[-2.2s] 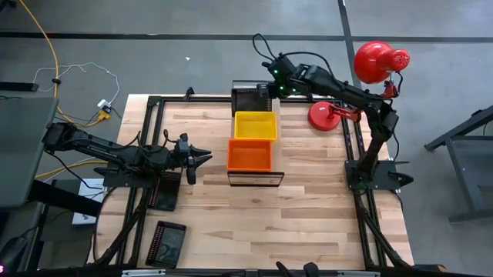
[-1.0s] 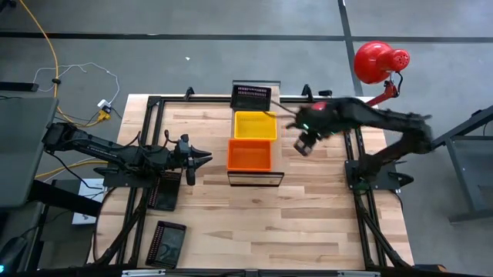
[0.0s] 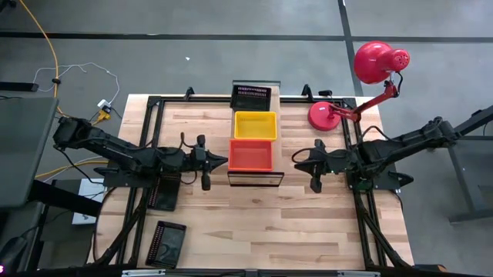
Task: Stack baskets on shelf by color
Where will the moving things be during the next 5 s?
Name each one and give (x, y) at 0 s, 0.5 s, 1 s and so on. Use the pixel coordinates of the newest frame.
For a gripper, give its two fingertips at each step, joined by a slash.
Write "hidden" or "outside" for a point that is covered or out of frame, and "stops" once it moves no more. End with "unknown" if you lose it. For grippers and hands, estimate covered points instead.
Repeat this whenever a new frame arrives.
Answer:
black plastic basket: (164, 191) (164, 191) (164, 191) (164, 191) (164, 191) (170, 189) (191, 154) (216, 99) (250, 94) stops
robot's left gripper: (228, 160)/(228, 160) (234, 159)/(234, 159) (199, 177)/(199, 177) (177, 177)/(177, 183) (172, 171)/(173, 180) (170, 170)/(170, 175) (180, 144)/(180, 144) (193, 91)/(193, 91) (231, 89)/(231, 89) (232, 93)/(232, 93) (231, 96)/(234, 97)

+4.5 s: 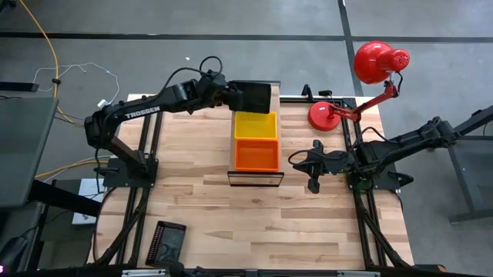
black plastic basket: (166, 245) (166, 245) (166, 245) (166, 245) (166, 245) (166, 245) (166, 245) (166, 245) (174, 240) (181, 236) (209, 184)
robot's left gripper: (232, 93)/(232, 93) (231, 96)/(234, 97) (226, 89)/(232, 91) (225, 92)/(230, 96) (221, 156)/(221, 156) (193, 211)/(193, 213) (178, 219)/(174, 229) (177, 217)/(172, 227) (173, 222)/(171, 225) (184, 213)/(184, 213) (198, 163)/(198, 163)

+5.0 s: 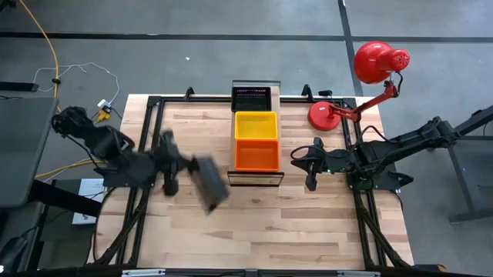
black plastic basket: (209, 184) (240, 122) (251, 97) stops
robot's left gripper: (198, 163)/(198, 163) (226, 97)/(226, 97) (232, 93)/(232, 93) (232, 94)/(232, 94) stops

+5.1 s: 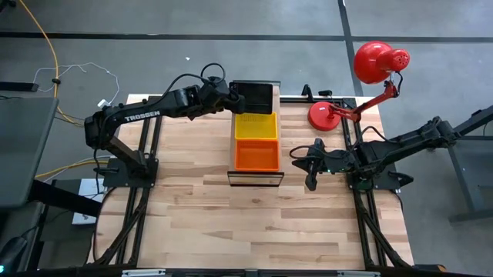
robot's left gripper: (233, 97)/(233, 97) (235, 101)/(235, 101) (235, 101)/(237, 101) (238, 99)/(243, 101) (233, 92)/(241, 95) (222, 90)/(228, 97) (220, 146)/(220, 147) (204, 168)/(204, 168) (193, 169)/(193, 169) stops
robot's right gripper: (292, 163)/(292, 163) (292, 164)/(292, 164) (292, 164)/(292, 164) (292, 165)/(292, 165) (292, 166)/(292, 166) (291, 165)/(291, 165) (291, 166)/(291, 166) (297, 165)/(297, 165) (303, 166)/(303, 166) (308, 158)/(308, 158) (313, 155)/(313, 155)

